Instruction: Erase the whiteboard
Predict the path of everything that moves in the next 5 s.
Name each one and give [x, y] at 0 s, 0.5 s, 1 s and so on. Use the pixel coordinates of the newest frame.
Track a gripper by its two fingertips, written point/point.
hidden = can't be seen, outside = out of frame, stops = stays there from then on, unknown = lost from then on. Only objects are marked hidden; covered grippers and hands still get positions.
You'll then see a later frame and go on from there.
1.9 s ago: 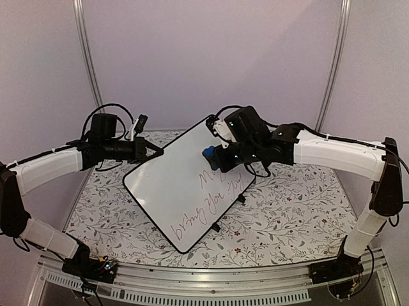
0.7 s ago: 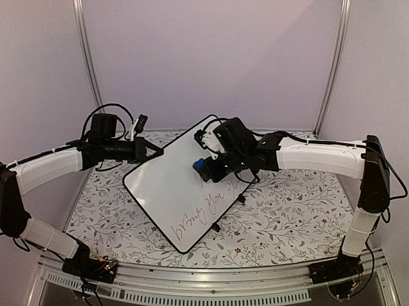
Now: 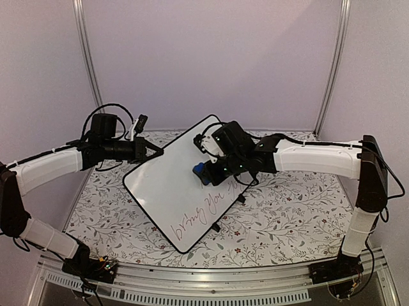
blue eraser: [202, 174] [201, 172] [202, 170] [202, 172] [202, 175] [204, 179] [206, 187] [209, 195] [207, 179] [204, 165] [205, 173]
robot's right gripper: [202, 174]/[205, 172] [201, 173]/[205, 170] [202, 171]/[205, 168] [202, 167]/[205, 165] [202, 175]/[205, 173] [202, 181]/[205, 179] [204, 189]/[208, 187] [208, 198]/[211, 196] [208, 188]/[212, 185] [204, 159]/[208, 157] [204, 172]/[207, 170]

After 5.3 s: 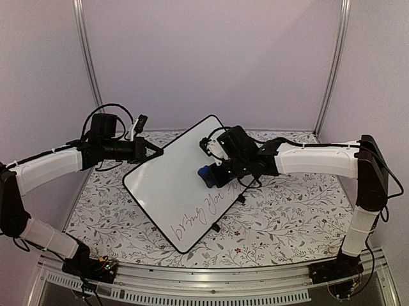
blue eraser: [206, 177] [208, 176] [210, 175] [210, 172] [212, 174] [216, 182] [219, 185] [219, 176] [215, 167] [216, 171] [220, 179]
robot's right gripper: [207, 177]/[210, 175] [213, 188]/[216, 186] [218, 192]/[221, 190] [206, 161]/[210, 159] [211, 174]/[214, 172] [216, 183]/[219, 181] [220, 188]/[223, 186] [218, 167]/[222, 165] [213, 164]/[216, 162] [217, 175]/[220, 173] [219, 180]/[222, 179]

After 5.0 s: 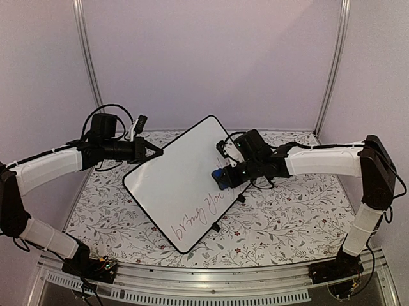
blue eraser: [220, 179] [224, 188] [221, 172] [218, 160] [222, 169] [225, 178] [228, 186] [231, 188] [231, 186] stops
robot's right gripper: [219, 180]/[222, 179] [223, 188]/[227, 186] [218, 147]/[222, 146] [217, 160]/[221, 158] [221, 170]/[224, 168] [224, 179]/[227, 177] [227, 187]/[230, 186] [229, 185]/[233, 184] [225, 165]/[228, 163] [228, 182]/[231, 180] [231, 187]/[234, 185]

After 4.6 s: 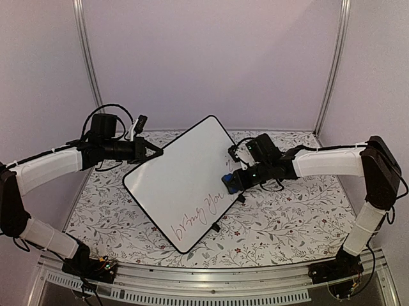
blue eraser: [230, 184] [231, 183] [230, 164] [229, 156] [230, 159] [232, 165] [235, 173] [239, 180] [243, 182] [237, 151] [234, 159]
robot's right gripper: [229, 184]/[232, 183] [231, 184]/[234, 183] [225, 152]/[228, 151] [228, 155]/[231, 154] [228, 159]/[232, 159] [231, 166]/[234, 165] [234, 173]/[237, 172] [238, 180]/[241, 179] [243, 184]/[246, 183] [236, 149]/[239, 148] [233, 158]/[236, 157]

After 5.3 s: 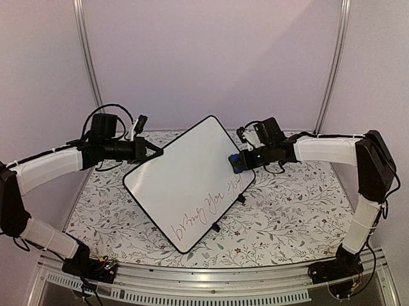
blue eraser: [236, 164] [242, 171] [244, 167] [244, 167] [244, 168] [246, 172] [249, 174] [213, 184] [183, 209] [177, 222] [176, 229]
robot's right gripper: [236, 163]/[239, 163] [242, 171]/[245, 170] [244, 169]/[247, 168] [234, 148]/[237, 147] [238, 160]/[241, 159] [244, 171]/[247, 171] [250, 176]/[253, 175] [215, 179]/[218, 177] [182, 211]/[185, 208] [175, 227]/[178, 223] [177, 229]/[179, 225]

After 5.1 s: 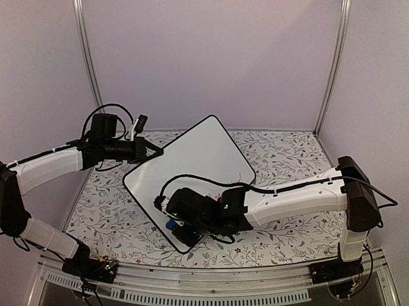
blue eraser: [176, 231] [183, 237] [189, 243] [190, 244] [171, 224] [177, 236] [187, 242] [196, 247] [197, 246] [190, 239] [190, 242]
robot's right gripper: [177, 229]/[180, 225] [183, 237]/[186, 234] [188, 242]/[191, 239] [194, 246]/[197, 242] [172, 222]/[175, 218] [178, 233]/[181, 229] [189, 243]/[191, 239] [199, 247]/[201, 243] [197, 234]/[200, 230] [182, 225]/[185, 221] [191, 242]/[193, 238]

